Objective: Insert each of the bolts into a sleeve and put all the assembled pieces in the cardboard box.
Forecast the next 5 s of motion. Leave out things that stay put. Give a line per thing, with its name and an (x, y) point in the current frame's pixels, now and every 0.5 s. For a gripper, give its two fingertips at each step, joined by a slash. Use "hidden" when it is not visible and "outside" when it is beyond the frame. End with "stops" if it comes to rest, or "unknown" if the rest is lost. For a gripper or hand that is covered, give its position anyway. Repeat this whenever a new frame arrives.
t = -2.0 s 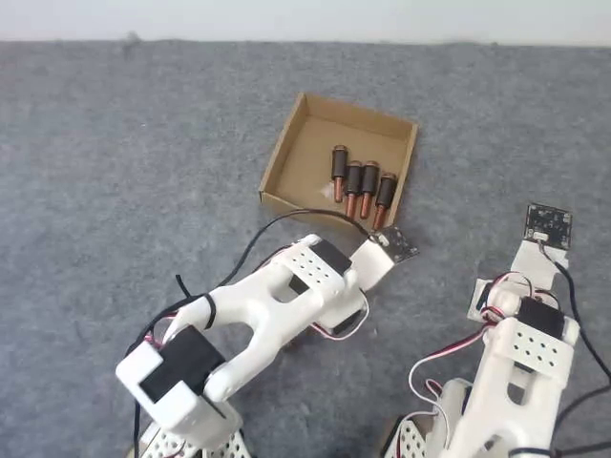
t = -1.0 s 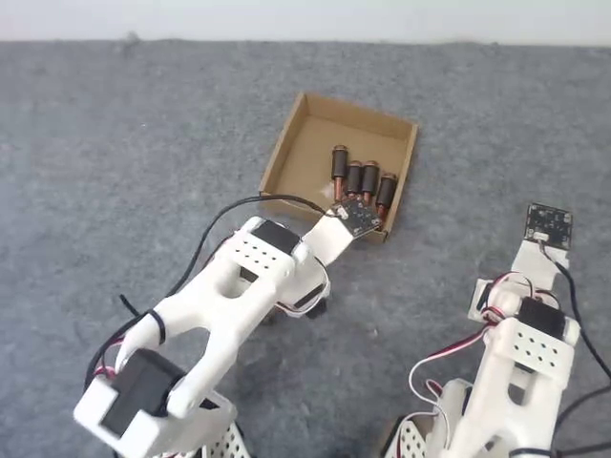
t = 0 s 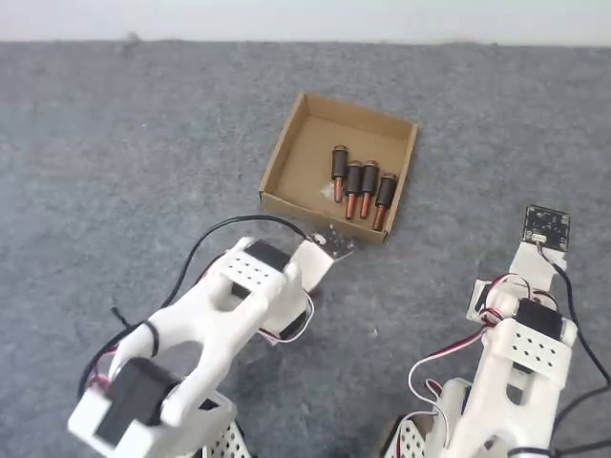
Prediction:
copper bolt: (292, 291) hidden (287, 278) (294, 266) (295, 266) (296, 265) (295, 266) (285, 271) (268, 285) (246, 269) (241, 267)
left gripper: (264, 292)/(284, 311) (265, 291)/(284, 309) (258, 267)/(284, 276) (263, 262)/(291, 264) (263, 266)/(290, 265) (263, 269)/(289, 265) (270, 265)/(300, 258) (272, 261)/(293, 258) (264, 270)/(281, 273) (237, 258)/(257, 258) (210, 256)/(234, 250)
right gripper: (492, 290)/(509, 294) (491, 289)/(508, 293) (491, 289)/(508, 293) (491, 289)/(508, 293) (491, 289)/(508, 293) (491, 289)/(508, 293) (491, 289)/(508, 293) (491, 289)/(508, 293) (491, 289)/(508, 293) (470, 283)/(487, 285) (448, 229)/(467, 229)

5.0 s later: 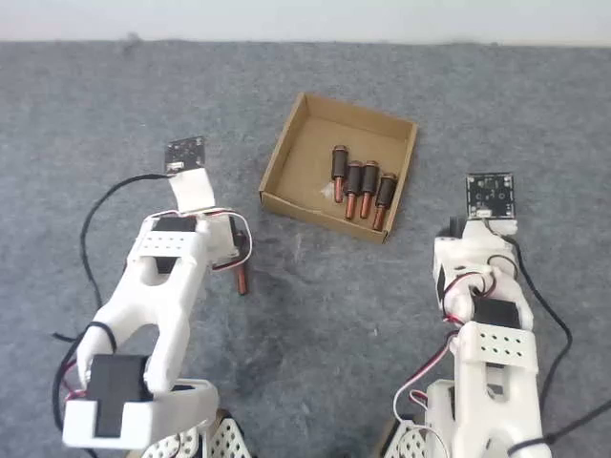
copper bolt: (241, 267) (241, 267) (241, 267) (241, 267) (241, 267) (233, 263) (220, 257) (207, 251) stops
black sleeve: (457, 231) (435, 236) (428, 240) (428, 241) (428, 241) (426, 230) (424, 211) (421, 192) (409, 168) (398, 152) (371, 160)
left gripper: (210, 256)/(234, 250) (224, 256)/(246, 252) (232, 256)/(254, 254) (234, 255)/(252, 253) (234, 255)/(247, 253) (226, 251)/(237, 249) (213, 246)/(224, 243) (200, 240)/(211, 238) stops
right gripper: (448, 229)/(467, 229) (425, 235)/(445, 234) (419, 240)/(438, 239) (418, 241)/(437, 239) (418, 241)/(437, 239) (416, 229)/(436, 227) (413, 209)/(433, 206) (411, 188)/(431, 185) (399, 163)/(420, 161) (386, 148)/(408, 144) (360, 157)/(382, 154)

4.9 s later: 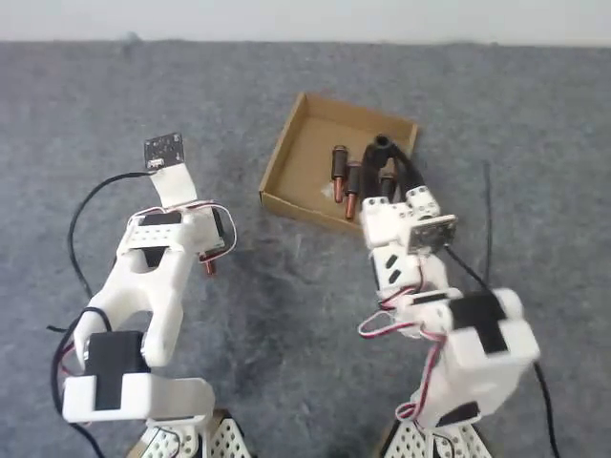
copper bolt: (206, 247) (206, 247) (206, 247) (208, 243) (216, 224) (227, 194) (251, 185) (269, 193) (277, 206) (283, 215) (280, 212)
black sleeve: (381, 152) (330, 192) (304, 239) (299, 255) (302, 254) (302, 257) stops
left gripper: (199, 237)/(210, 234) (199, 237)/(210, 234) (199, 237)/(210, 234) (200, 232)/(212, 229) (208, 213)/(220, 211) (220, 186)/(233, 184) (244, 178)/(257, 177) (262, 187)/(275, 186) (271, 199)/(284, 199) (276, 208)/(290, 208) (273, 207)/(286, 207)
right gripper: (370, 149)/(392, 146) (320, 191)/(341, 186) (294, 240)/(314, 232) (289, 256)/(309, 247) (291, 256)/(311, 246) (292, 259)/(311, 249) stops

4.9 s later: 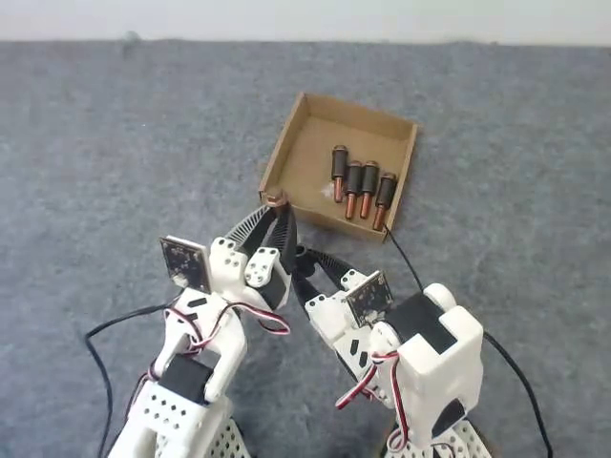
copper bolt: (278, 211) (286, 219) (290, 221) (279, 212) (275, 208) (273, 202) (272, 199) (275, 201) (276, 204) (276, 206) (275, 210)
left gripper: (271, 205)/(284, 205) (280, 216)/(293, 216) (283, 218)/(296, 218) (272, 208)/(285, 208) (268, 202)/(282, 202) (266, 197)/(280, 196) (265, 194)/(279, 193) (268, 197)/(282, 196) (269, 199)/(283, 198) stops

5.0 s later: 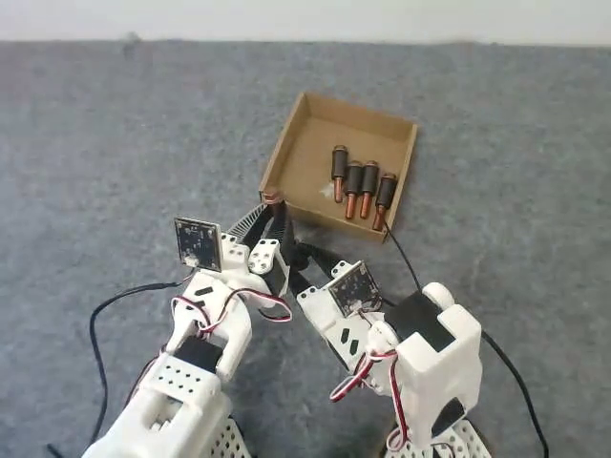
copper bolt: (275, 210) (277, 212) (272, 209) (259, 202) (270, 213) (279, 226) (285, 237) (290, 245) (292, 247) stops
black sleeve: (297, 257) (298, 258) (290, 246) stops
left gripper: (268, 204)/(282, 203) (270, 206)/(284, 205) (265, 203)/(279, 202) (252, 197)/(265, 196) (263, 208)/(277, 206) (272, 221)/(285, 219) (276, 232)/(289, 230) (269, 231)/(307, 234) (250, 225)/(302, 228) (225, 218)/(279, 217) (209, 227)/(229, 226)
right gripper: (287, 259)/(306, 248) (288, 260)/(307, 249) (280, 248)/(299, 237) stops

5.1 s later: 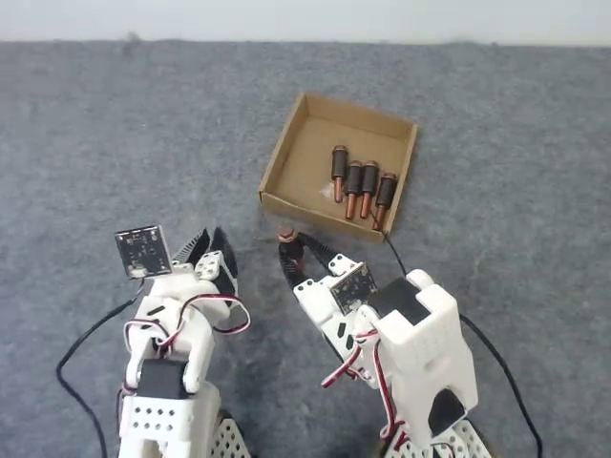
copper bolt: (293, 249) (311, 247) (318, 246) (328, 244) (347, 231) (375, 209) (386, 181) (374, 166) hidden (375, 174) (375, 174)
black sleeve: (292, 246) (310, 244) (317, 243) (327, 241) (345, 228) (374, 205) (385, 175) (373, 159) hidden (380, 167) (380, 167)
left gripper: (205, 229)/(219, 228) (204, 257)/(211, 254) (197, 267)/(204, 265) (202, 268)/(209, 267) (203, 278)/(211, 278) stops
right gripper: (282, 248)/(301, 237) (299, 245)/(319, 235) (306, 244)/(326, 234) (316, 241)/(336, 232) (335, 228)/(355, 219) (363, 205)/(383, 200) (375, 177)/(394, 172) (366, 166)/(386, 162) (369, 173)/(392, 170) (406, 172)/(427, 170) (415, 208)/(430, 207)

